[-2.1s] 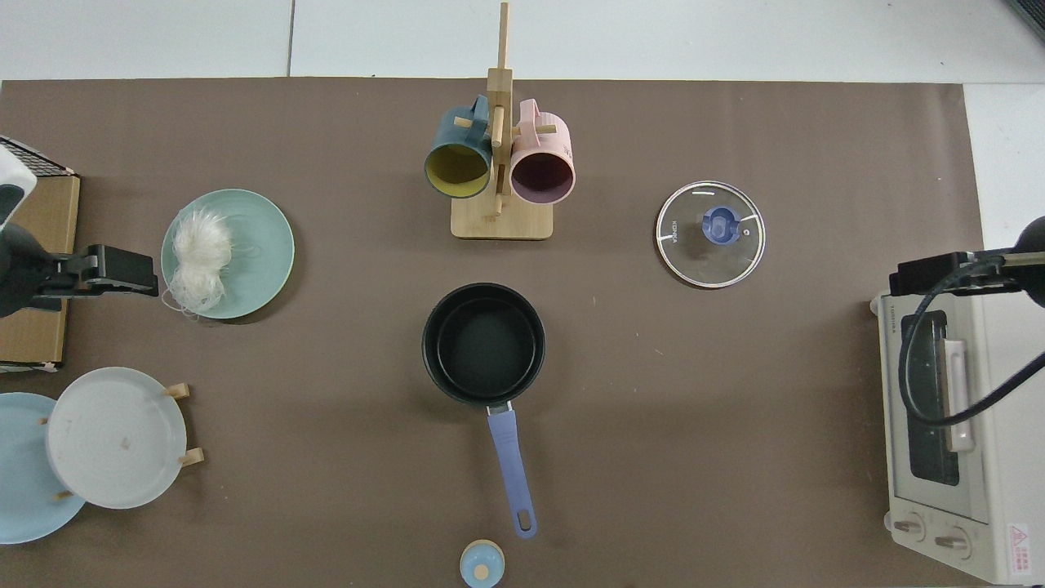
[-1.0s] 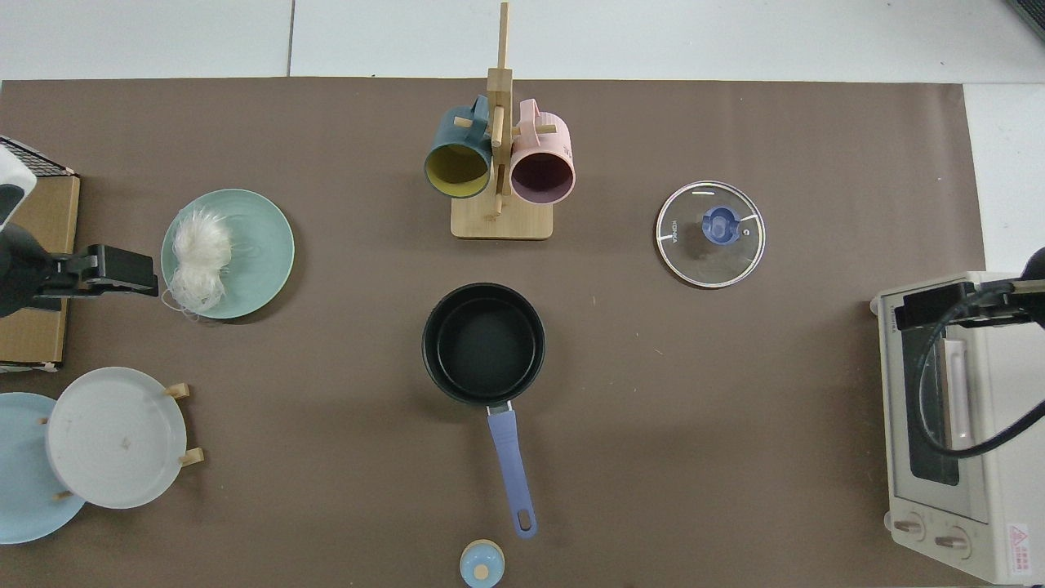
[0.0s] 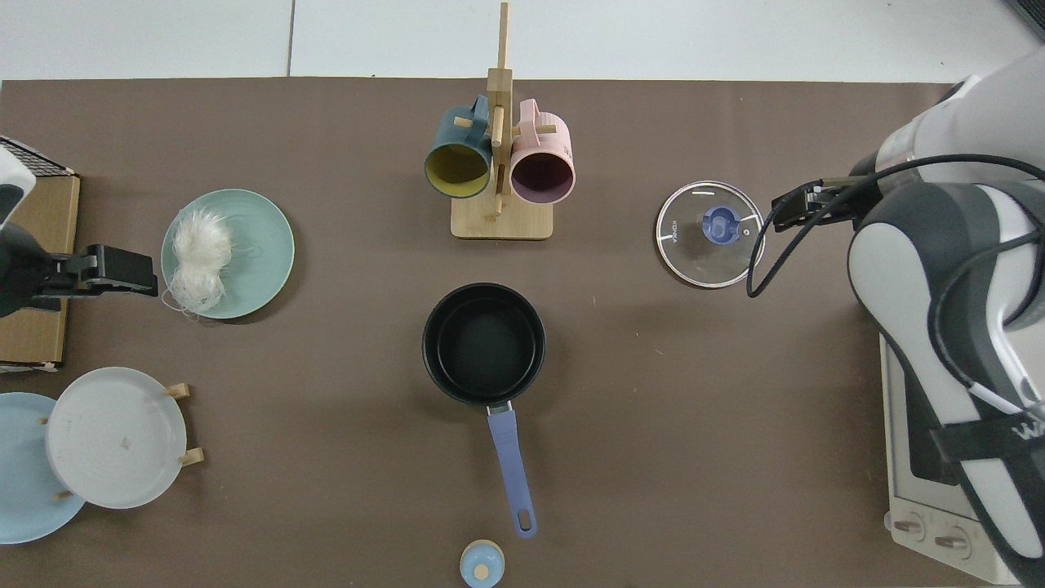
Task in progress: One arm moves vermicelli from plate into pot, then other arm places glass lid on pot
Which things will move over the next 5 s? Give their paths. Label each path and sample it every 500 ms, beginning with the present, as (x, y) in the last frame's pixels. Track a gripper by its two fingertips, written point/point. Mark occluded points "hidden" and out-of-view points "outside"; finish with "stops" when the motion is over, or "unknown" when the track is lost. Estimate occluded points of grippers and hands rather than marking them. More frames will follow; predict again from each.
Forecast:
glass lid with blue knob: (710, 234) (710, 234) (710, 234) (710, 234) (710, 234) (709, 234) (714, 222) (726, 213) (738, 223) (743, 234) (743, 238)
robot's left gripper: (148, 287)/(57, 301) (148, 287)/(57, 301) (148, 287)/(57, 301) (149, 287)/(57, 301) (149, 287)/(57, 301) (152, 287)/(61, 300) (138, 266)/(55, 277) (201, 265)/(136, 276) (206, 246)/(146, 263) (212, 239)/(155, 255) (235, 241)/(180, 256)
robot's right gripper: (859, 222)/(785, 223) (799, 213)/(734, 211) (772, 208)/(712, 204) (745, 213)/(689, 211) (744, 219)/(688, 217) (738, 224)/(694, 222) (732, 216)/(700, 215) (745, 202)/(713, 200) (760, 215)/(726, 213) (766, 224)/(733, 222) (766, 228)/(732, 226)

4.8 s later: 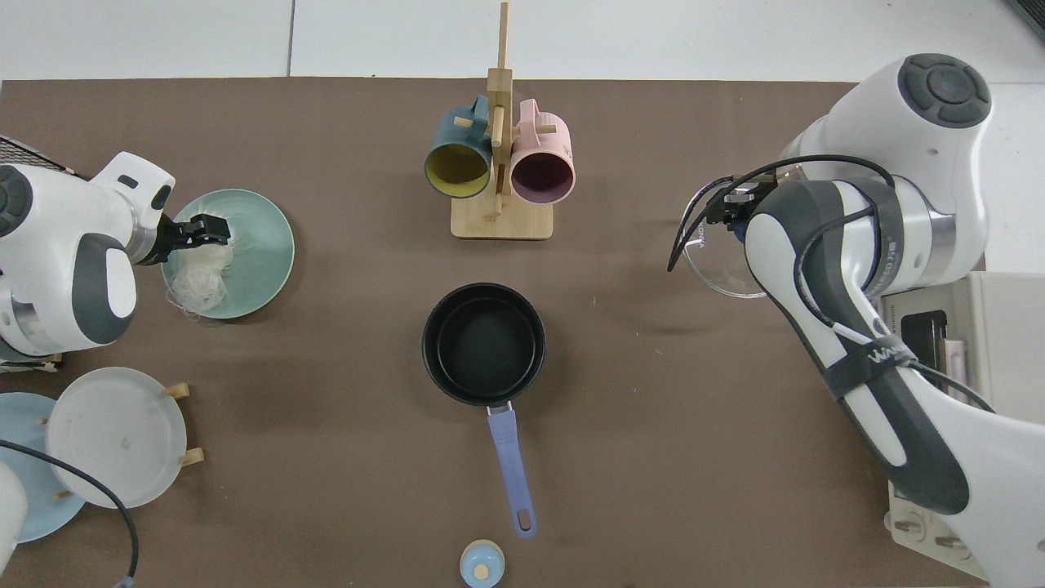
white vermicelli bundle: (201, 263) (202, 263) (218, 247) (345, 277) (442, 322) (475, 352) (474, 352) (473, 346) (475, 342) stops
glass lid with blue knob: (743, 237) (743, 238) (743, 238) (743, 238) (743, 238) (743, 238) (743, 238) (743, 238) (743, 238) (733, 240) (658, 257)
robot's left gripper: (220, 239)/(164, 255) (232, 245)/(194, 256) (242, 235)/(215, 243) (351, 242)/(320, 251) (490, 300)/(459, 305) (513, 344)/(484, 347) (493, 337)/(466, 340) (485, 329)/(458, 333) (494, 321)/(457, 328) (471, 274)/(405, 292) (324, 232)/(241, 256)
robot's right gripper: (765, 226)/(731, 224) (766, 228)/(733, 226) (767, 229)/(733, 227) (767, 229)/(733, 227) (767, 229)/(733, 227) (767, 229)/(733, 226) (767, 229)/(733, 226) (767, 229)/(733, 226) (767, 229)/(733, 226) (757, 230)/(724, 227) (681, 247)/(647, 241)

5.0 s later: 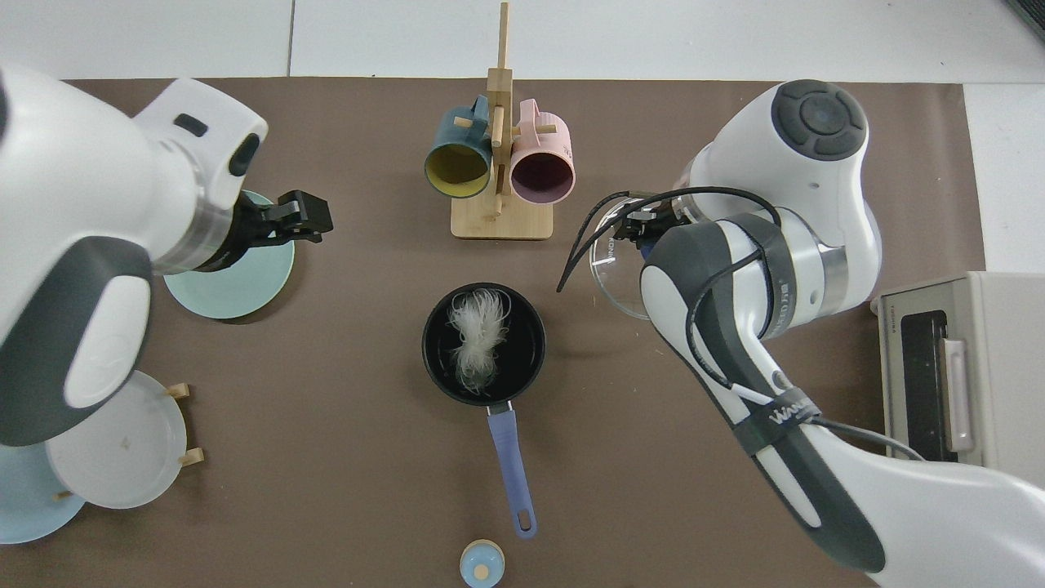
glass lid with blue knob: (651, 258) (558, 299) (491, 330) (463, 347) (460, 351) (471, 345) (479, 342) stops
robot's left gripper: (309, 234)/(224, 258) (203, 257)/(108, 278) (149, 264)/(59, 284) (135, 288)/(46, 300) (169, 302)/(79, 307) (186, 303)/(96, 306) (198, 305)/(109, 306) (187, 304)/(97, 307) stops
robot's right gripper: (672, 249)/(639, 243) (587, 284)/(553, 278) (509, 326)/(473, 321) (482, 337)/(447, 332) (483, 337)/(449, 332) (493, 335)/(461, 329) (501, 334)/(469, 328) stops

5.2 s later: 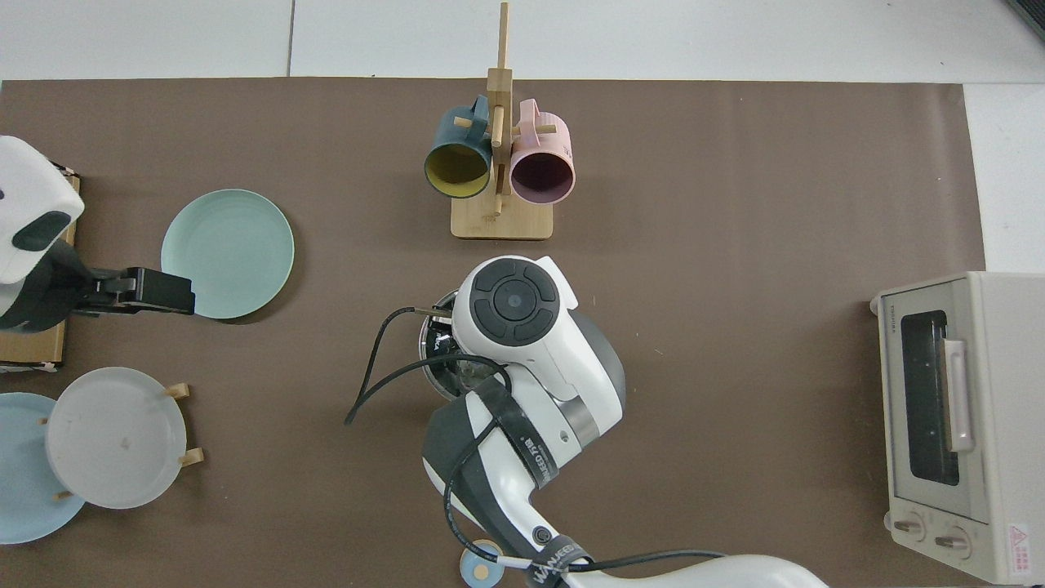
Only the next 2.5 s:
robot's right gripper: (502, 337)/(469, 329) (513, 334)/(451, 318) (568, 286)/(501, 268) (722, 244)/(652, 233) (885, 237)/(809, 227) (1019, 255)/(930, 262)

